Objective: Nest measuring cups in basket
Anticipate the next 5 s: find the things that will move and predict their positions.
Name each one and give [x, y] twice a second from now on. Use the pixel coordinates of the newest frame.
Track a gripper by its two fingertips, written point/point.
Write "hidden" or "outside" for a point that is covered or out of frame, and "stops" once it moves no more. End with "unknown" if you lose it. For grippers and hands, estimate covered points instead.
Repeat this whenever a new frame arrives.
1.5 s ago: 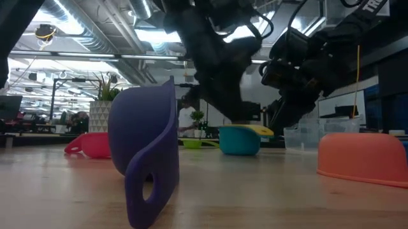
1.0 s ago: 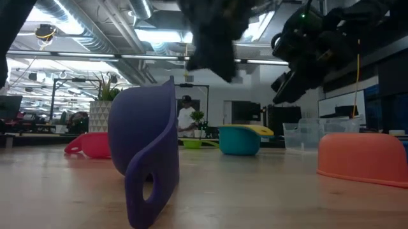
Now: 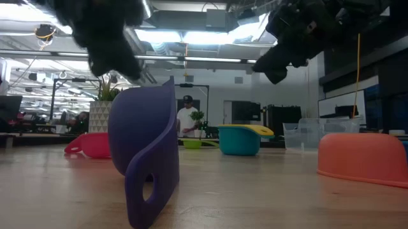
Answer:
purple measuring cup: [145, 146] [145, 146] [145, 146] [145, 146] [145, 146] [146, 146] [147, 145] [161, 127] [192, 83] [222, 39] [249, 41]
robot's left gripper: [139, 77]/[139, 72] [136, 84]/[136, 79] [137, 83]/[137, 78] [137, 82]/[138, 78] [138, 82]/[138, 77] [138, 82]/[138, 77] [138, 82]/[138, 77] [138, 82]/[138, 77] [138, 82]/[138, 77] [139, 82]/[139, 78] [164, 66]/[165, 63]
robot's right gripper: [256, 68]/[252, 74] [235, 33]/[225, 44] [214, 43]/[195, 48] [188, 95]/[169, 94] [172, 114]/[155, 106] [168, 111]/[152, 103] [151, 131]/[138, 120] [149, 131]/[141, 124] [150, 118]/[147, 116] [203, 56]/[200, 56] [242, 53]/[240, 54]

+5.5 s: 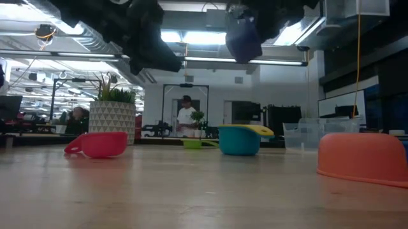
purple measuring cup: [244, 40] [245, 66] [246, 92] [248, 109] [247, 118] [246, 124] stops
robot's right gripper: [240, 52]/[239, 53] [242, 96]/[240, 96] [241, 111]/[239, 111] [241, 111]/[238, 111] [242, 113]/[238, 112] [241, 113]/[238, 112] [238, 112]/[235, 111] [241, 112]/[233, 111] [236, 110]/[229, 109] [237, 99]/[230, 99] [262, 61]/[255, 63]

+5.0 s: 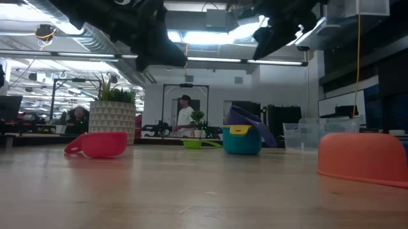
purple measuring cup: [247, 122] [247, 122] [247, 122] [247, 122] [249, 131] [249, 131] [249, 131] [249, 131] [249, 131] [244, 132] [244, 132]
robot's left gripper: [186, 64]/[187, 61] [201, 82]/[203, 79] [206, 99]/[208, 97] [206, 100]/[208, 98] [206, 100]/[208, 98] [206, 101]/[208, 99] [205, 103]/[207, 100] [199, 120]/[202, 118] [226, 140]/[229, 139] [239, 141]/[243, 140] [230, 150]/[234, 149]
robot's right gripper: [262, 61]/[255, 63] [252, 76]/[247, 78] [239, 89]/[237, 91] [231, 104]/[229, 105] [232, 115]/[231, 115] [259, 101]/[254, 103] [294, 115]/[285, 120] [290, 132]/[283, 136] [278, 139]/[274, 142] [264, 130]/[262, 135] [274, 122]/[270, 128]

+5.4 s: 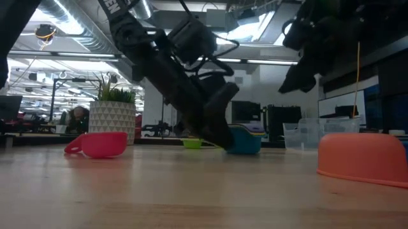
robot's left gripper: [229, 148]/[233, 147] [228, 102]/[231, 100] [225, 80]/[227, 77] [223, 82]/[225, 79] [223, 78]/[225, 75] [223, 74]/[225, 72] [222, 71]/[224, 68] [222, 71]/[224, 68] [223, 70]/[225, 67] stops
robot's right gripper: [285, 89]/[280, 97] [291, 58]/[284, 68] [298, 51]/[287, 64] [303, 45]/[283, 69] [312, 22]/[286, 57] outside/[293, 33] [342, 70]/[293, 97] [367, 129]/[306, 144] [393, 142]/[310, 147] [398, 181]/[310, 171] [389, 188]/[307, 175]

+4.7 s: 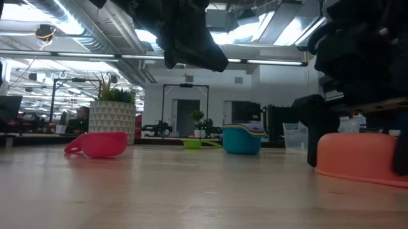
coral orange measuring cup: [364, 160] [364, 160] [351, 154] [306, 114] [223, 30] [191, 5] [186, 1] [193, 0] [201, 0] hidden hidden
robot's left gripper: [224, 68]/[226, 65] [224, 68]/[226, 65] [224, 68]/[226, 65] [215, 46]/[216, 41] [160, 6]/[159, 0] outside outside outside outside outside outside
robot's right gripper: [392, 186]/[308, 174] [388, 188]/[307, 175] [375, 185]/[311, 175] [298, 144]/[260, 127] [203, 40]/[199, 22] [183, 3]/outside [183, 5]/outside outside outside stops

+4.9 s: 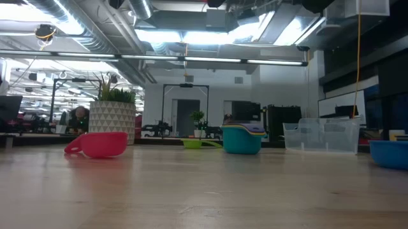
coral orange measuring cup: hidden hidden [192, 0] [192, 0] [192, 1] [190, 6] [194, 21] [199, 39] [205, 59] [209, 74] [210, 76]
robot's left gripper: outside [177, 6]/[178, 4] [177, 7]/[178, 6] [177, 7]/[177, 7] [176, 9]/[176, 9] [174, 18]/[174, 18] [173, 35]/[173, 35] [181, 76]/[181, 76] [183, 75]/[183, 75] [180, 68]/[180, 68] [180, 69]/[181, 69]
robot's right gripper: outside outside outside outside outside [204, 4]/outside [243, 37]/[244, 33] [249, 49]/[257, 63] [246, 47]/[259, 66] [234, 54]/[251, 81] [216, 71]/[235, 98]

